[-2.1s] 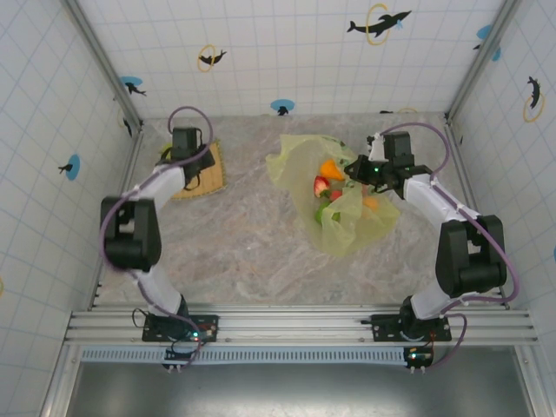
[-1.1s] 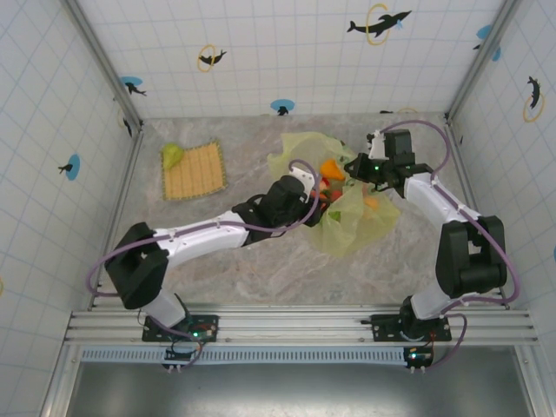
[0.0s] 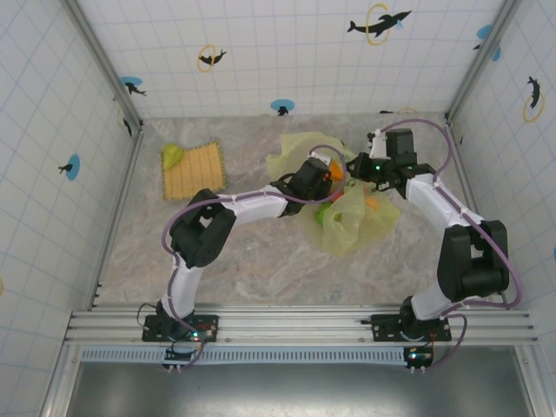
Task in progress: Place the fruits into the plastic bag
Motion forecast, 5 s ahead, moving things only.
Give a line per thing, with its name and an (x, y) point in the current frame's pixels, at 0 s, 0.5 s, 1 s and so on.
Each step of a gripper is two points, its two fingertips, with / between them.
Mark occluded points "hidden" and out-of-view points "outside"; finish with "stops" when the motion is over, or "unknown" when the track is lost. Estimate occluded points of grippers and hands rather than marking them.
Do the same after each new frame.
green pear: (172, 155) (172, 155) (172, 155) (172, 155) (172, 155) hidden hidden hidden hidden hidden (272, 169)
robot's left gripper: (313, 178)/(329, 183) (308, 177)/(328, 185) (308, 190)/(327, 197) (262, 162)/(283, 166) (187, 175)/(212, 171) (167, 159)/(191, 160) (164, 148)/(187, 152) (167, 148)/(187, 152) (170, 152)/(186, 153) (200, 156)/(218, 153) (287, 172)/(303, 175)

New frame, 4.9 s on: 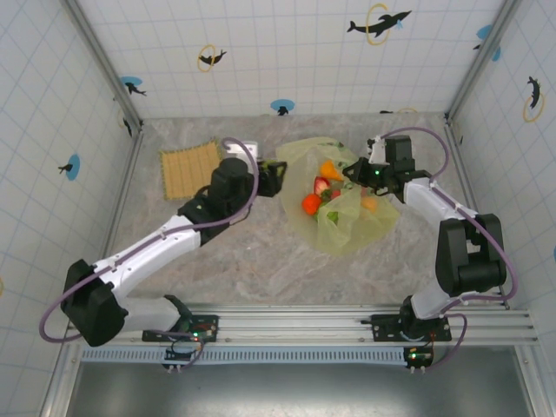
green pear: (272, 169) hidden hidden hidden hidden hidden (301, 182) (298, 184) (297, 189) (297, 193) (296, 194)
yellow-orange pear: (330, 170) (331, 170) (331, 170) (330, 170) (330, 171) (330, 171) (330, 171) (326, 170) (317, 169) (309, 168) (309, 168)
red strawberry: (334, 195) (334, 195) (335, 195) (335, 195) (335, 195) (335, 195) (335, 195) (333, 194) (329, 190) (327, 187) (327, 187)
bright green fruit: (327, 214) (327, 214) (327, 214) (327, 214) (327, 214) (327, 214) (327, 214) (327, 213) (331, 208) (336, 202) (336, 202)
small orange fruit: (369, 202) (369, 202) (369, 202) (368, 202) (368, 202) (368, 202) (367, 202) (365, 196) (362, 185) (357, 173) (356, 174)
dark red fruit: (362, 189) (362, 189) (362, 189) (362, 189) (361, 189) (361, 189) (361, 189) (356, 185) (346, 179) (335, 174) (335, 174)
robot's left gripper: (267, 163)/(284, 164) (306, 176)/(322, 181) (300, 171)/(317, 177) (303, 166)/(323, 174) (302, 171)/(323, 181) (297, 180)/(317, 194) (264, 180)/(290, 190) (278, 181)/(286, 183) (286, 172)/(286, 172) (286, 174)/(286, 174) (284, 177)/(284, 177)
robot's right gripper: (343, 171)/(343, 171) (343, 169)/(343, 169) (343, 164)/(343, 164) (342, 164)/(342, 164) (342, 164)/(342, 165) (341, 166)/(341, 166) (341, 166)/(341, 166) (340, 168)/(340, 168) (325, 153)/(328, 154) (333, 138)/(358, 140) (327, 202)/(355, 192)

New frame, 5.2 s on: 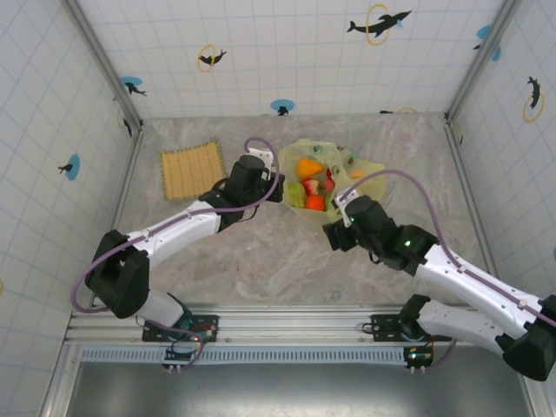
yellow-green plastic bag: (331, 184) (329, 183) (319, 171) (315, 172) (312, 173) stops
round red-orange tangerine: (315, 204) (313, 203) (308, 199) (307, 205) (305, 212) (304, 216) stops
green pear: (295, 195) (295, 194) (292, 190) (286, 197) (281, 204) (277, 209) stops
yellow-orange pear: (309, 168) (308, 168) (301, 170) (292, 178) (283, 185) stops
red and cream peach: (311, 187) (310, 187) (305, 186) (301, 192) (296, 198) (294, 202) stops
red strawberry: (327, 187) (325, 187) (321, 189) (317, 193) (313, 197) stops
bright green fruit: (335, 202) (333, 202) (328, 200) (327, 204) (326, 208) stops
small orange fruit: (355, 175) (354, 176) (347, 184) (344, 188) (341, 191) stops
dark red fruit: (334, 175) (334, 175) (330, 178) (327, 182) (324, 187) stops
robot's left gripper: (283, 178)/(283, 178) (282, 179)/(282, 179) (271, 158)/(271, 158) (259, 117)/(259, 117) (271, 128)/(271, 128) (251, 148)/(273, 150) (204, 179)/(235, 178) (166, 212)/(196, 202) (163, 230)/(192, 223) (164, 220)/(193, 215) (165, 221)/(194, 215)
robot's right gripper: (325, 227)/(349, 213) (335, 220)/(336, 218) (356, 165)/(357, 165) (370, 118)/(370, 118) (372, 134)/(373, 134) (351, 142)/(377, 139) (385, 142)/(424, 142) (404, 193)/(438, 200) (395, 216)/(426, 223) (393, 215)/(424, 222) (390, 212)/(420, 217)

